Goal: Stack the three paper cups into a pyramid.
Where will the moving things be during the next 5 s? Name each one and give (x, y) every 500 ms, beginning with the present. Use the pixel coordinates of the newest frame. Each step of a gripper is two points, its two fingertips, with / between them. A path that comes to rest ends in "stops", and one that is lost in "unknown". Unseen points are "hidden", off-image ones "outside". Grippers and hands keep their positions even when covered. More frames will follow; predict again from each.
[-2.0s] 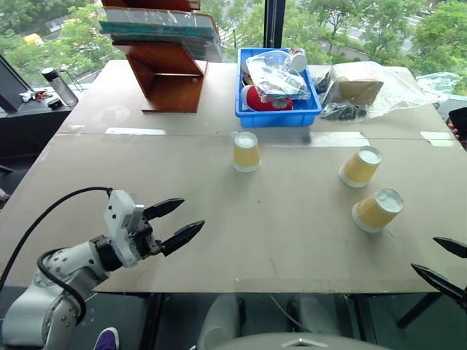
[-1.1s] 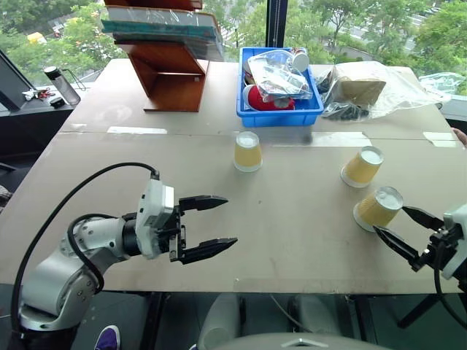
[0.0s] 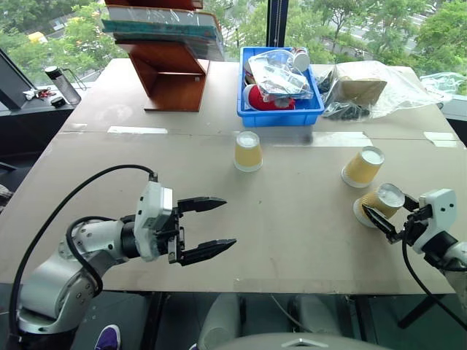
yellow paper cup: (378, 206) (378, 206) (365, 206) (302, 212) (292, 210) (299, 204) stops
yellow paper cup: (362, 167) (362, 167) (360, 166) (359, 166) (358, 166) (358, 166) (358, 166) (357, 166) (357, 166) (360, 164) (342, 157)
left gripper: (227, 202)/(236, 240) (226, 204)/(236, 243) (223, 205)/(234, 243) (218, 213)/(231, 249) (211, 219)/(226, 255) (208, 218)/(224, 254) (212, 215)/(227, 251) (215, 209)/(229, 244) (215, 211)/(229, 247) (212, 212)/(227, 247) (210, 213)/(226, 248)
right gripper: (394, 191)/(362, 205) (393, 188)/(361, 201) (378, 190)/(352, 203) (308, 192)/(290, 217) (295, 190)/(280, 216) (296, 182)/(284, 213) (318, 167)/(304, 201) (358, 155)/(333, 179) (369, 149)/(344, 164) (371, 150)/(348, 160) (353, 144)/(331, 157)

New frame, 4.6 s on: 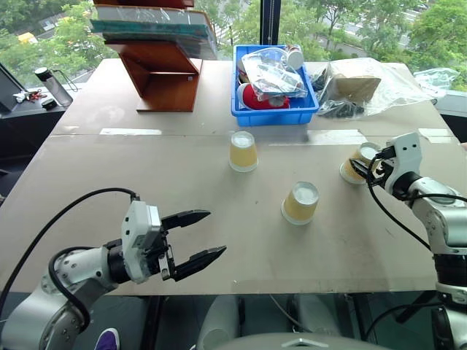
yellow paper cup: (360, 163) (338, 156) (291, 174) (261, 187) (262, 189) (263, 193) (265, 201) (266, 201) (266, 201) (269, 201) (272, 201)
left gripper: (211, 212)/(227, 247) (209, 213)/(226, 249) (213, 213)/(228, 249) (214, 214)/(230, 249) (213, 215)/(230, 249) (213, 215)/(230, 249) (213, 210)/(229, 243) (214, 189)/(230, 216) (220, 179)/(235, 202) (237, 179)/(251, 202) (239, 170)/(254, 191)
right gripper: (371, 151)/(349, 160) (349, 142)/(327, 157) (298, 154)/(281, 179) (265, 165)/(252, 195) (265, 167)/(254, 197) (266, 168)/(255, 200) (273, 161)/(265, 200) (311, 157)/(299, 200) (347, 169)/(326, 207) (350, 178)/(327, 216) (349, 179)/(325, 217)

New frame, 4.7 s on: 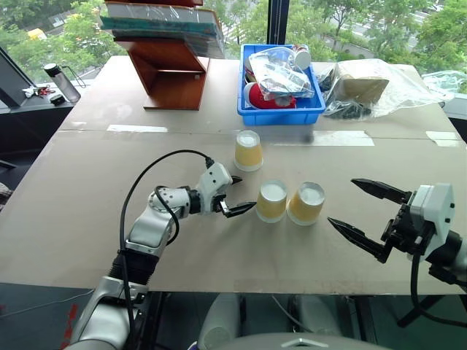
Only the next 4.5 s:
yellow paper cup: (249, 151) (249, 151) (249, 151) (249, 151) (256, 146) (279, 156) (294, 169) (297, 175) (298, 180) (298, 183)
left gripper: (242, 179)/(257, 203) (236, 163)/(252, 184) (230, 147)/(246, 165) (241, 137)/(256, 156) (250, 133)/(263, 148) (273, 142)/(285, 158) (291, 153)/(302, 171) (280, 153)/(290, 174) (255, 148)/(266, 172) (226, 151)/(239, 174)
right gripper: (351, 180)/(327, 218) (348, 178)/(324, 216) (344, 176)/(320, 215) (345, 178)/(320, 215) (352, 182)/(326, 218) (371, 196)/(343, 229) (385, 205)/(356, 237) (387, 206)/(359, 237) (384, 204)/(358, 236) (387, 205)/(365, 236)

